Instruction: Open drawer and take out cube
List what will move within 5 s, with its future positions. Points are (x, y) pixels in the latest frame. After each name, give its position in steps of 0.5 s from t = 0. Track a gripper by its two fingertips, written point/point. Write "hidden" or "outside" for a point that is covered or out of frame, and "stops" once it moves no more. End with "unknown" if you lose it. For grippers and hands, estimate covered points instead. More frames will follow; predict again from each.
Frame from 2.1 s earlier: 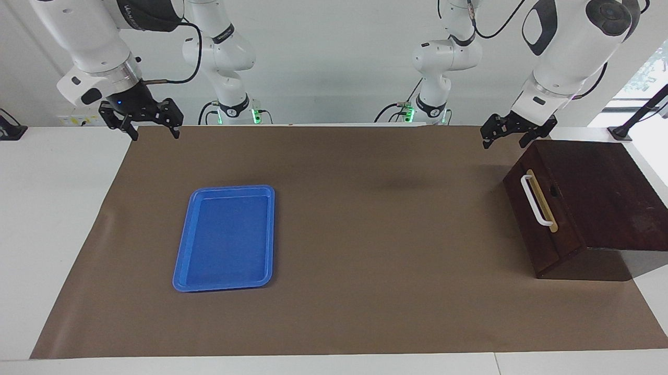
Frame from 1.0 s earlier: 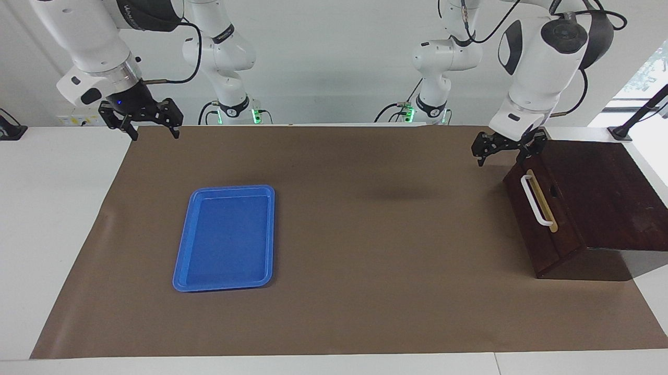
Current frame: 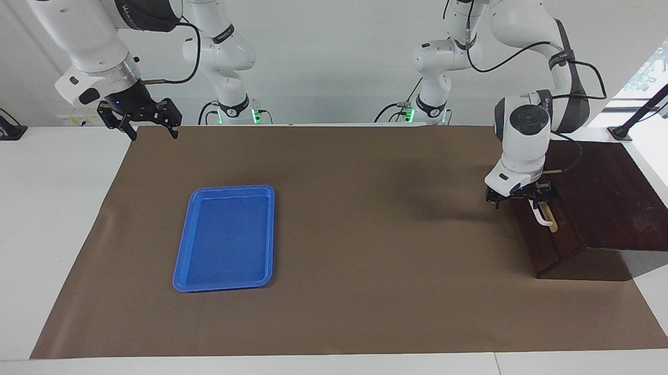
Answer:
wooden drawer with white handle: (576, 202) (576, 202) (576, 202) (566, 202) (541, 202) (527, 202) stops
yellow cube: hidden hidden hidden hidden (525, 182) (511, 182) stops
robot's left gripper: (499, 207)/(534, 206) (500, 207)/(535, 207) (504, 207)/(539, 207) (495, 210)/(529, 208) (461, 213)/(493, 209) (452, 213)/(483, 209) (448, 211)/(479, 205) (489, 194)/(515, 180) (524, 187)/(528, 162) (527, 184)/(524, 160) (522, 194)/(513, 170)
robot's right gripper: (135, 137)/(174, 136) (135, 137)/(174, 136) (135, 137)/(174, 136) (135, 137)/(174, 136) (135, 137)/(174, 136) (136, 137)/(174, 136) (136, 137)/(174, 136) (136, 137)/(174, 136) (137, 138)/(175, 136) (141, 137)/(178, 137) (159, 137)/(193, 141)

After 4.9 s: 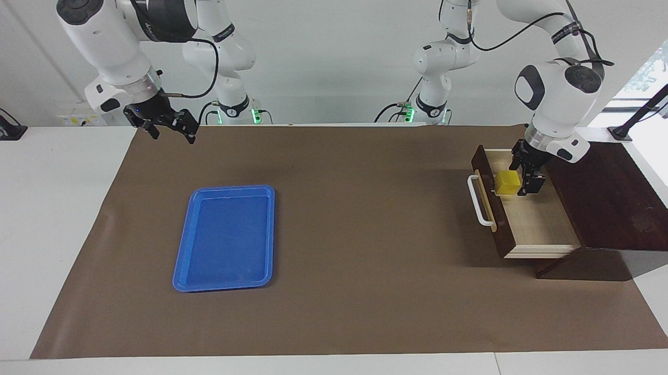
yellow cube: (507, 182) (507, 182) (517, 182) (478, 171) (395, 166) (371, 172) (365, 172) stops
robot's left gripper: (523, 194)/(514, 170) (516, 194)/(509, 174) (526, 192)/(520, 177) (489, 185)/(483, 169) (400, 176)/(396, 161) (380, 182)/(374, 168) (373, 182)/(367, 168) stops
robot's right gripper: (156, 136)/(190, 141) (192, 140)/(220, 149) (239, 147)/(258, 162) (298, 155)/(310, 176) (332, 154)/(342, 176) (341, 158)/(348, 182) (350, 163)/(358, 187) (357, 161)/(366, 185) (356, 163)/(366, 186) (359, 167)/(366, 185) (360, 171)/(366, 184)

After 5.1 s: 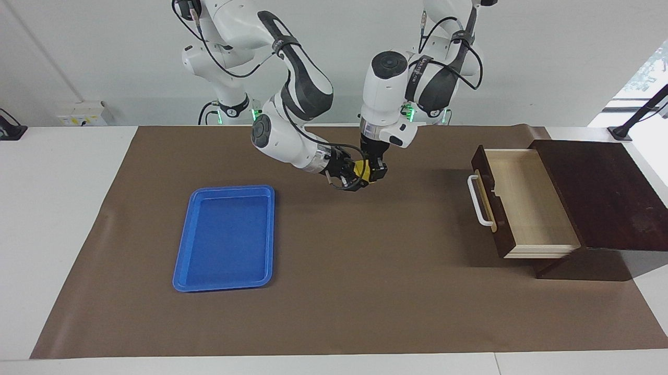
wooden drawer with white handle: (524, 202) (524, 202) (524, 202) (528, 202) (530, 202) (531, 202) (531, 202) (531, 202) (532, 202) (535, 202) (558, 202)
yellow cube: (363, 171) (365, 172) (325, 190) (265, 219) (236, 229) stops
robot's left gripper: (372, 182)/(366, 168) (403, 192)/(393, 167) (460, 210)/(452, 184) (495, 216)/(486, 190) (497, 215)/(489, 190) (500, 214)/(492, 189) (500, 214)/(492, 189) (500, 214)/(492, 189) (496, 214)/(492, 188) (499, 214)/(494, 188) (526, 212)/(521, 186)
robot's right gripper: (360, 171)/(366, 184) (360, 171)/(366, 185) (322, 190)/(325, 205) (264, 217)/(264, 233) (237, 226)/(236, 241) (235, 225)/(234, 240) (232, 222)/(232, 242) (231, 218)/(230, 243) (233, 209)/(233, 235) (230, 181)/(231, 207) (216, 159)/(234, 178)

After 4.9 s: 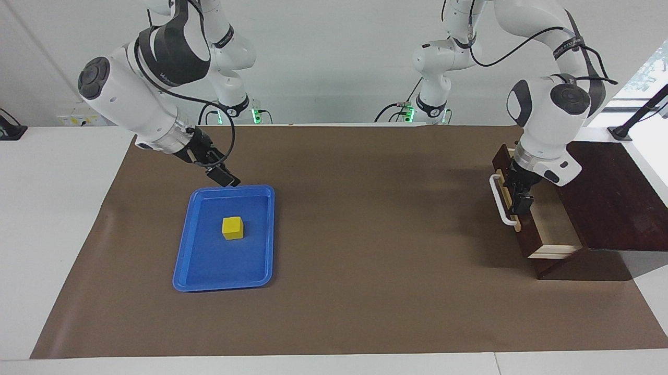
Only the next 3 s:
wooden drawer with white handle: (545, 202) (575, 202) stops
robot's left gripper: (515, 213)/(510, 187) (545, 208)/(541, 183) (512, 197)/(517, 172) (483, 166)/(506, 150) (476, 162)/(506, 155) stops
robot's right gripper: (224, 161)/(237, 183) (180, 150)/(212, 156) (157, 130)/(195, 129) (145, 132)/(183, 129) stops

